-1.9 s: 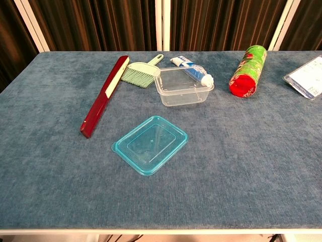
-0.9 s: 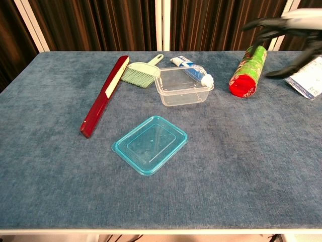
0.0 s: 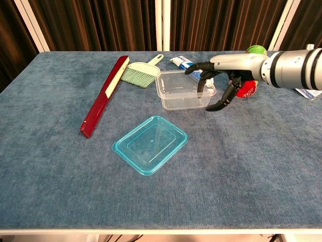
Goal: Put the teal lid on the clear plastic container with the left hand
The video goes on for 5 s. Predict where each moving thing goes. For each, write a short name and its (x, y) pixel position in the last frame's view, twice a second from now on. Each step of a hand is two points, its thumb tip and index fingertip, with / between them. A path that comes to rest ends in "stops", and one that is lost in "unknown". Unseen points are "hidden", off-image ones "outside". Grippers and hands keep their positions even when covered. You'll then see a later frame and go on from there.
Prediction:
teal plastic lid: (150, 145) (150, 145) (150, 145) (150, 145) (150, 145) (150, 145) (150, 145) (151, 146) (155, 150) (160, 154) (160, 154)
clear plastic container: (186, 90) (189, 97) (186, 92) (186, 88) stops
left robot hand: outside outside outside outside (98, 133)/(152, 78) (122, 146)/(172, 92) (155, 144)/(172, 103) (163, 138)/(161, 105) (164, 151)/(170, 114) (156, 176)/(195, 124) (157, 182)/(198, 131)
right robot hand: (207, 109)/(186, 73) (212, 105)/(191, 59) (182, 97)/(167, 56) (186, 91)/(175, 49) (267, 71)/(260, 14) outside outside outside outside outside outside

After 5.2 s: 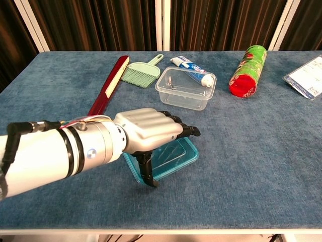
teal plastic lid: (160, 154) (160, 138) (162, 130) (162, 130) (158, 136) (155, 142) (153, 144) (152, 145) (152, 145) (156, 144) (166, 103)
left robot hand: (157, 185)/(199, 134) (141, 160)/(177, 112) (138, 141)/(169, 96) (146, 148)/(177, 106) (148, 156)/(181, 113) (141, 156)/(177, 114) (136, 156)/(173, 114) (134, 159)/(170, 116) (131, 164)/(164, 120) (136, 162)/(167, 121) (155, 127)/(168, 83)

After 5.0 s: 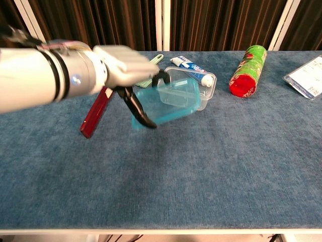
teal plastic lid: (166, 103) (169, 67) (171, 66) (186, 69) (192, 73) (190, 78) (188, 81) (187, 82) (186, 84) (187, 84) (190, 84)
left robot hand: (155, 127)/(168, 83) (148, 88)/(176, 42) (149, 80)/(185, 48) (165, 82)/(195, 54) (175, 87)/(198, 57) (177, 92)/(196, 63) (174, 95)/(194, 66) (174, 96)/(194, 67) (172, 97)/(193, 68) (175, 98)/(192, 68) (181, 99)/(192, 68)

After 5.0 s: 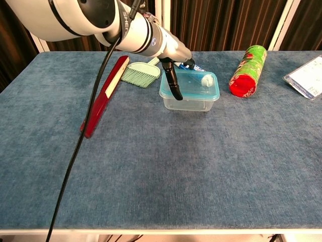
left robot hand: (181, 99)/(192, 68) (186, 94)/(193, 65) (183, 101)/(186, 77) (175, 115)/(179, 90) (174, 120)/(176, 94) (190, 118)/(192, 93) (202, 119)/(202, 93) (192, 109)/(191, 85) (178, 96)/(173, 76) (175, 97)/(171, 76) (136, 67)/(135, 43)

